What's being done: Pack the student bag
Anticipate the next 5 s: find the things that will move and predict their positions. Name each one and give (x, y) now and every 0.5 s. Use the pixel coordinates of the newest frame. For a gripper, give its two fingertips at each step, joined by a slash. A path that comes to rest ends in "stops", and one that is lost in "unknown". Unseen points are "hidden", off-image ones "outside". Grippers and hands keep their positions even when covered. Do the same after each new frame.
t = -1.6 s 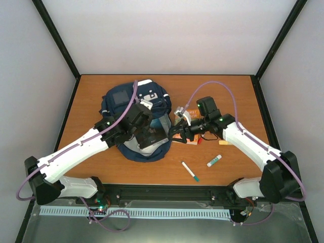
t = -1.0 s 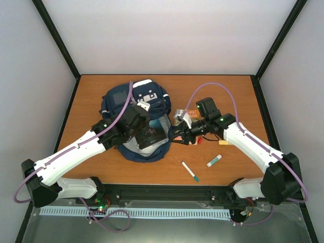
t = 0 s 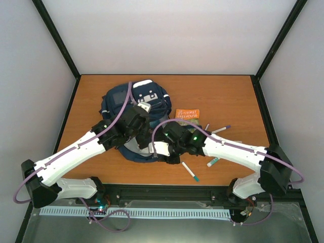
dark-covered book: (149, 133) (149, 133) (149, 133) (148, 130) (146, 127) hidden hidden hidden hidden hidden hidden
robot's left gripper: (143, 121)/(143, 121) (143, 121)/(143, 121) (139, 122)/(139, 122) (139, 122)/(139, 122) (139, 122)/(139, 122) (139, 123)/(139, 123) (138, 122)/(138, 122) (139, 120)/(139, 120) (142, 130)/(142, 130) (140, 147)/(140, 147) (129, 149)/(145, 151)
robot's right gripper: (159, 160)/(158, 154) (155, 152)/(154, 147) (152, 150)/(150, 142) (150, 150)/(148, 141) (146, 140)/(145, 134) (141, 130)/(141, 126) (140, 124)/(141, 121) (147, 130)/(148, 123) (171, 146)/(174, 137) (188, 131)/(193, 124) (189, 131)/(195, 125)

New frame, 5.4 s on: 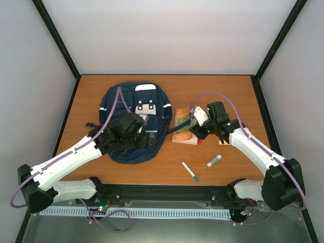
robot's left gripper: (137, 136)/(156, 140) (156, 95)/(175, 96) (175, 116)/(188, 116) (186, 144)/(195, 146) (171, 129)/(183, 130) (173, 127)/(185, 125) (172, 128)/(184, 125) (172, 128)/(183, 125) (176, 127)/(187, 123) (179, 125)/(187, 120) (182, 122)/(187, 118)
robot's right gripper: (190, 130)/(197, 123) (201, 116)/(209, 113) (197, 114)/(204, 111) (196, 119)/(204, 117) (196, 121)/(203, 120) (195, 126)/(201, 126) (196, 127)/(200, 127) (198, 125)/(201, 125) (198, 125)/(201, 126) (199, 125)/(202, 125) (199, 124)/(204, 124)

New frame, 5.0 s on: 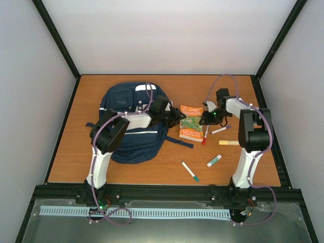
orange Treehouse book: (191, 124) (192, 123) (192, 123) (188, 113) (178, 109) (180, 110) (180, 110) (180, 111) (180, 115) (180, 120) (181, 122)
robot's left gripper: (182, 122)/(187, 118) (183, 123)/(190, 116) (189, 120)/(190, 119) (184, 114)/(186, 113) (172, 107)/(174, 107) (174, 107)/(176, 107) (174, 107)/(176, 107) (172, 108)/(174, 108) (168, 109)/(174, 109) (175, 112)/(177, 113) (174, 113)/(175, 113)
robot's right gripper: (199, 124)/(204, 124) (199, 124)/(204, 124) (199, 124)/(205, 124) (200, 118)/(209, 118) (195, 106)/(202, 104) (189, 102)/(191, 102) (188, 102)/(187, 102) (187, 101)/(187, 102) (188, 106)/(188, 105) (187, 110)/(188, 110) (185, 115)/(187, 114)

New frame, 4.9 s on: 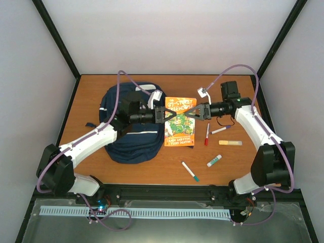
orange Treehouse book: (180, 121) (185, 123) (190, 125) (194, 126) (196, 125) (197, 125) (198, 125) (200, 124) stops
robot's left gripper: (174, 114)/(175, 114) (172, 112)/(174, 112) (159, 112)/(168, 112) (139, 129)/(148, 130) (137, 150)/(146, 154) (139, 151)/(146, 155) (151, 147)/(151, 147) (156, 139)/(161, 143) (156, 141)/(160, 145) (156, 141)/(157, 143) (174, 130)/(174, 130)
robot's right gripper: (185, 114)/(187, 113) (185, 116)/(185, 116) (191, 114)/(192, 113) (201, 124)/(203, 123) (201, 123)/(203, 123) (202, 123)/(204, 122) (203, 122)/(205, 122) (206, 121)/(208, 121) stops

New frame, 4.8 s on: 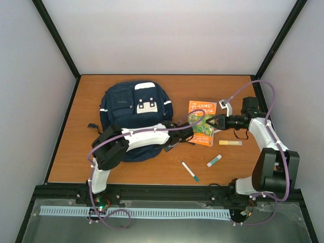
navy blue backpack: (136, 121) (145, 118) (145, 118) (145, 118) (145, 117) (145, 115) stops
orange Treehouse book: (201, 124) (204, 122) (205, 122) (204, 122) (204, 124) (191, 133) (178, 137) (167, 137) (159, 134) (156, 127) (155, 127)
robot's left gripper: (162, 139)/(162, 139) (179, 121)/(183, 126) (163, 140)/(166, 143) (163, 137)/(166, 140) (163, 131)/(163, 131) (160, 115)/(160, 115) (156, 108)/(156, 108) (153, 105)/(153, 105) (152, 107)/(152, 107) (150, 108)/(150, 108) (145, 110)/(145, 110)
robot's right gripper: (207, 121)/(208, 121) (210, 120)/(212, 120) (210, 120)/(212, 120) (210, 121)/(212, 121) (210, 122)/(211, 122) (203, 125)/(204, 127) (182, 136)/(183, 138) (168, 130)/(169, 132) (163, 129)/(164, 130) (159, 121)/(161, 123) (164, 122)/(169, 122)

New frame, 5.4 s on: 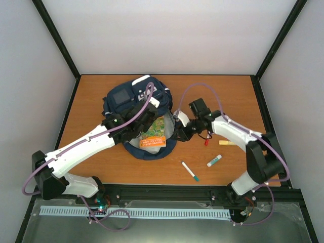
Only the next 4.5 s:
orange Treehouse book: (152, 130) (152, 130) (151, 130) (147, 126) (147, 127) (144, 124) (142, 121) (142, 120) (141, 118) hidden
robot's right gripper: (171, 138)/(175, 134) (164, 148)/(168, 137) (163, 147)/(166, 134) (162, 132)/(166, 120) (166, 145)/(166, 141) (158, 141)/(158, 141) (152, 133)/(153, 133) (152, 143)/(152, 143) (144, 135)/(144, 135) (144, 130)/(144, 130)

